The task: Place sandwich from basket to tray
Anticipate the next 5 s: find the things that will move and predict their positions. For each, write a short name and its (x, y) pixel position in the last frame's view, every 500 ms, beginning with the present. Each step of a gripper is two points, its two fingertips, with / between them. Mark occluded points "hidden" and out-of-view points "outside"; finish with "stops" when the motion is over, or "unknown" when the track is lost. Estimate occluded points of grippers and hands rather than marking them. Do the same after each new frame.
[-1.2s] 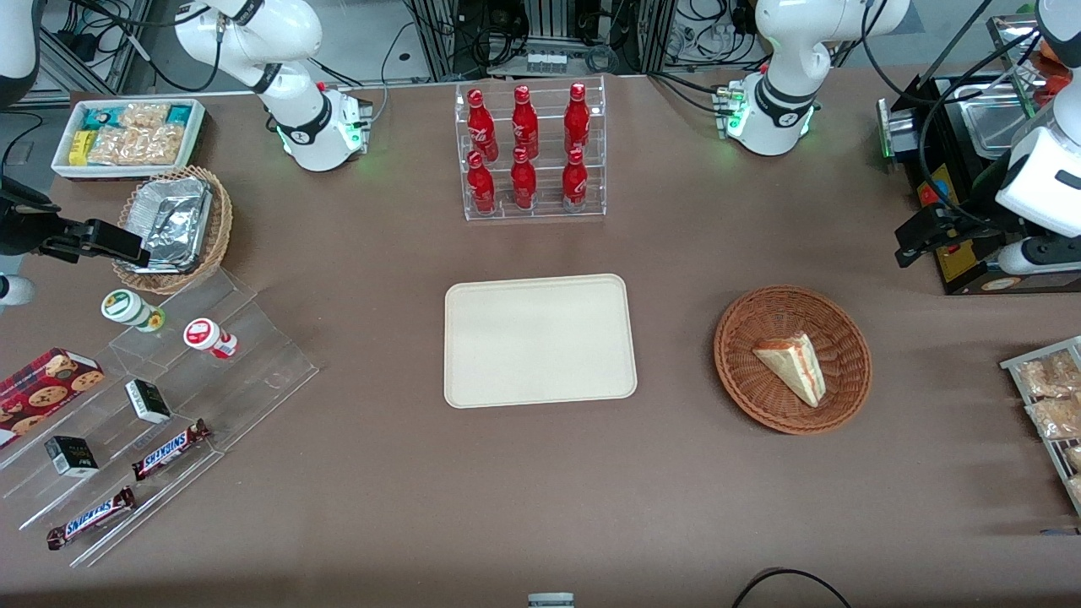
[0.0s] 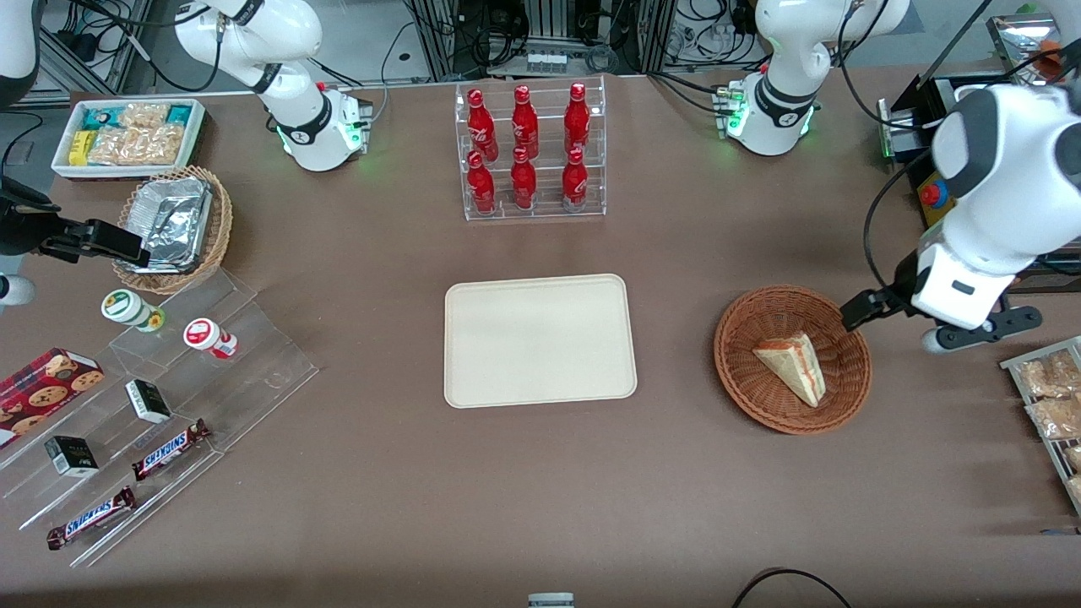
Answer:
triangular sandwich: (794, 365) (794, 365) (794, 365) (794, 365) (794, 365) (795, 367) (746, 364) (662, 356) (586, 350) (546, 352) (536, 349)
gripper: (848, 327)/(902, 312) (807, 346)/(846, 323) (794, 349)/(831, 326) (784, 357)/(819, 334) (779, 363)/(808, 343) (788, 360)/(799, 353) (771, 340)/(779, 337) (667, 317)/(676, 316) (578, 316)/(586, 316) (542, 327)/(550, 327) (534, 327)/(541, 327)

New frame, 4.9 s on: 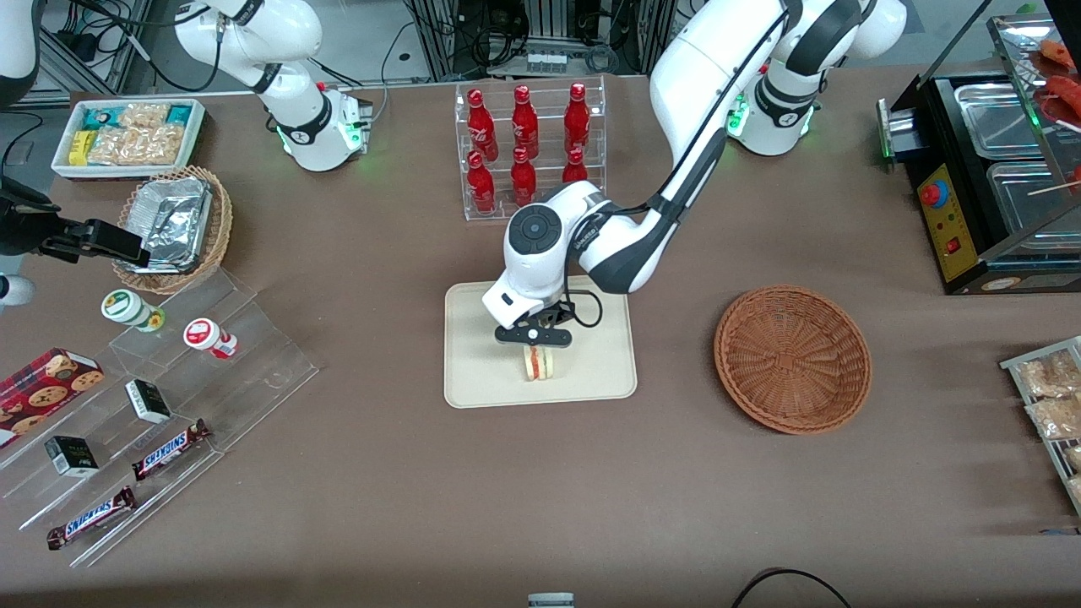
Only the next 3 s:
gripper: (534, 326)/(542, 326) (530, 326)/(538, 326) (514, 329)/(549, 331) (558, 330)/(614, 322) (685, 319)/(745, 301) (801, 293)/(867, 282) (880, 264)/(951, 262)

